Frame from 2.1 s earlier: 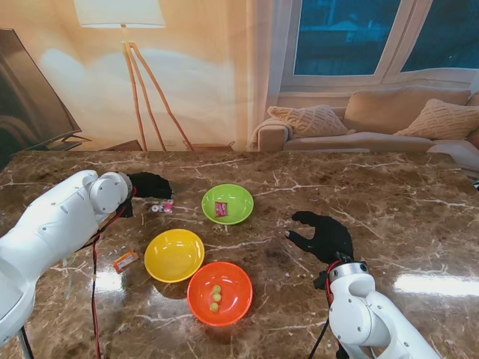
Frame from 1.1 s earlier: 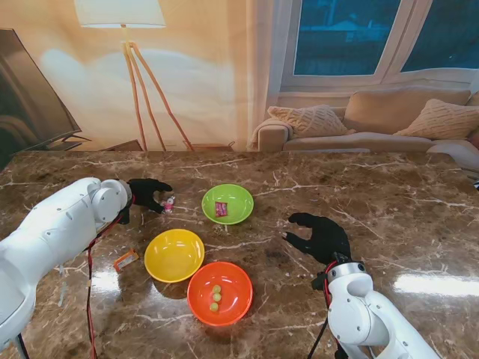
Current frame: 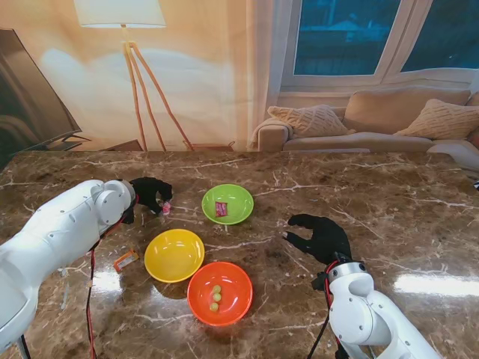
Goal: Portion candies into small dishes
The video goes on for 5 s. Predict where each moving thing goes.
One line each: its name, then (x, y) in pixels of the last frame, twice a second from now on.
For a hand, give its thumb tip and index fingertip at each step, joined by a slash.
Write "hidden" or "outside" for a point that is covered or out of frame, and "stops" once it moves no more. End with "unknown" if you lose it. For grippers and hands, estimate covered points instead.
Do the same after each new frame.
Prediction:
clear and pink candy packet: (162, 204) (160, 205) (159, 209) (154, 204) (154, 206) (159, 216) (166, 229) (173, 242) (178, 253) stops
left black-gloved robot hand: (160, 212)/(168, 200) (159, 212)/(166, 203) (158, 215)/(163, 206) (153, 210)/(157, 201) (154, 212)/(157, 203) (159, 221)/(162, 213) (162, 231)/(167, 218) (165, 240)/(171, 223) (163, 248)/(170, 228) (135, 255)/(136, 231) (128, 265)/(124, 244)

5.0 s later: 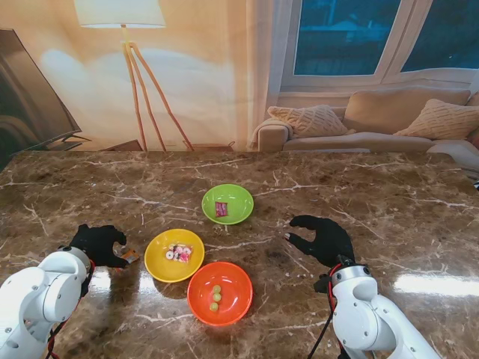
orange wrapped candy: (126, 261) (127, 260) (129, 258) (130, 255) (130, 256) (130, 256) (129, 255) (127, 240) (140, 215) (176, 187) (211, 185)
left black-gloved robot hand: (128, 265)/(124, 244) (127, 270)/(123, 252) (132, 266)/(129, 252) (132, 261)/(130, 250) (131, 263)/(129, 252) (132, 263)/(130, 253) (130, 260)/(129, 251) (124, 243)/(127, 236) (139, 218)/(140, 212) (175, 192)/(176, 185) (210, 188)/(211, 182)

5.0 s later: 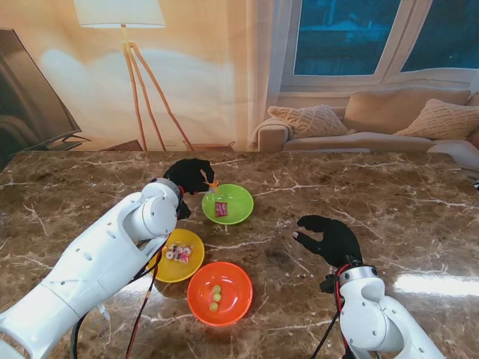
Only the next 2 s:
orange wrapped candy: (211, 185) (233, 208) stops
left black-gloved robot hand: (210, 188)/(211, 182) (224, 192)/(222, 183) (216, 185)/(211, 174) (209, 211)/(202, 194) (212, 233)/(208, 209)
right black-gloved robot hand: (293, 234)/(298, 224) (294, 234)/(298, 224) (293, 235)/(297, 224) (289, 237)/(292, 225) (283, 237)/(285, 219)

